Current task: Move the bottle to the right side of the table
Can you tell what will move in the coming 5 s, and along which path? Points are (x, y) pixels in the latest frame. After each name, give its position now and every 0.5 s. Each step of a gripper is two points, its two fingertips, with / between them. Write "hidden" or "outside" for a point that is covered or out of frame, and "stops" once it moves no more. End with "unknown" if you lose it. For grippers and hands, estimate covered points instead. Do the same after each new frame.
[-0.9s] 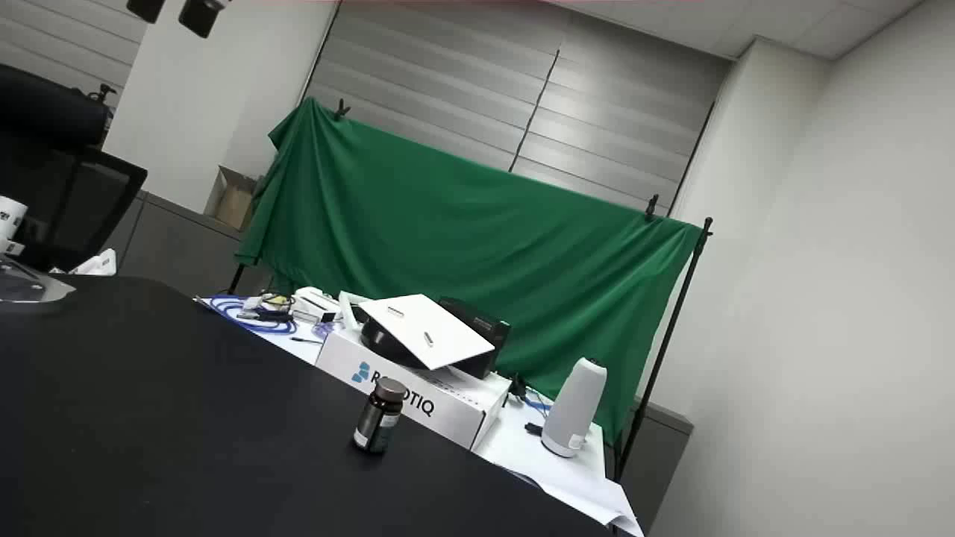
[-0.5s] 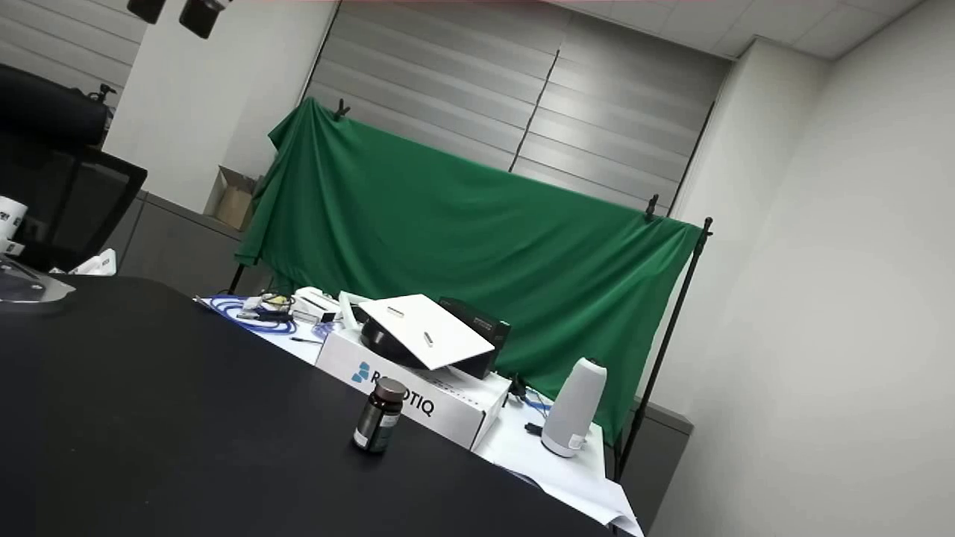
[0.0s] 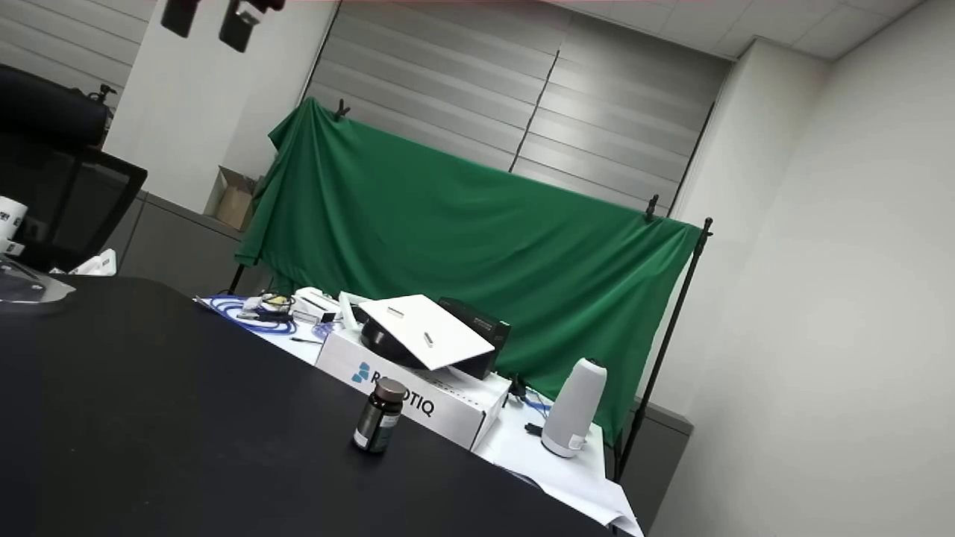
gripper: (234, 46)/(180, 32) (408, 146)/(351, 132) (455, 217)/(404, 203) (458, 214)/(406, 201) (456, 253)/(406, 240) (453, 316)/(407, 301) (452, 348)/(411, 330) (430, 363)/(391, 344) (417, 382)/(379, 363) (411, 395)/(374, 375) (409, 400)/(372, 380)

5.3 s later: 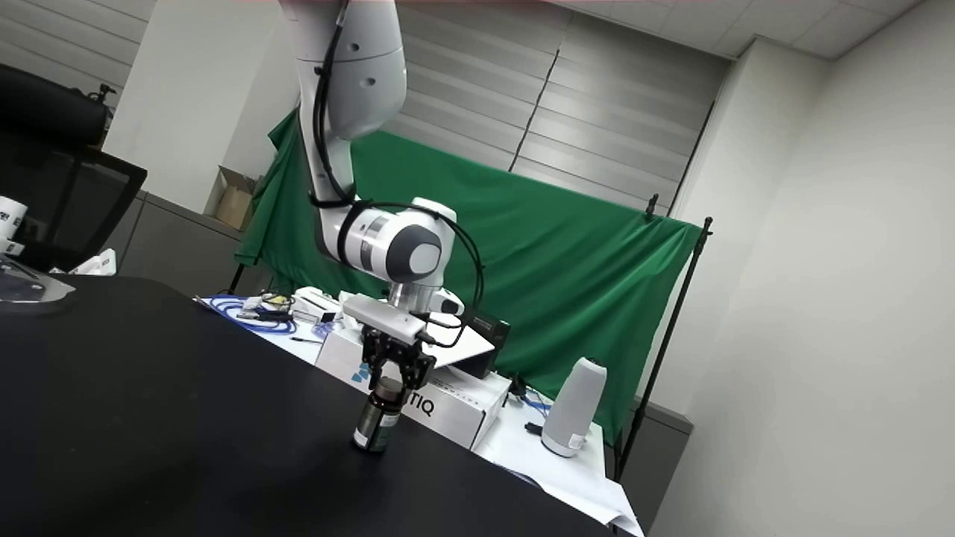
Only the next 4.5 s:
small dark bottle with brown cap: (379, 416) (398, 398) (428, 371) (473, 355) (453, 408) (450, 453) (454, 494) (460, 528) (467, 533) (470, 534)
gripper: (402, 405)/(374, 389) (407, 394)/(383, 382) (451, 351)/(422, 342) (503, 327)/(465, 317) (498, 391)/(450, 367) (494, 393)/(446, 368) (499, 440)/(450, 413) outside/(442, 509) outside/(447, 534) outside

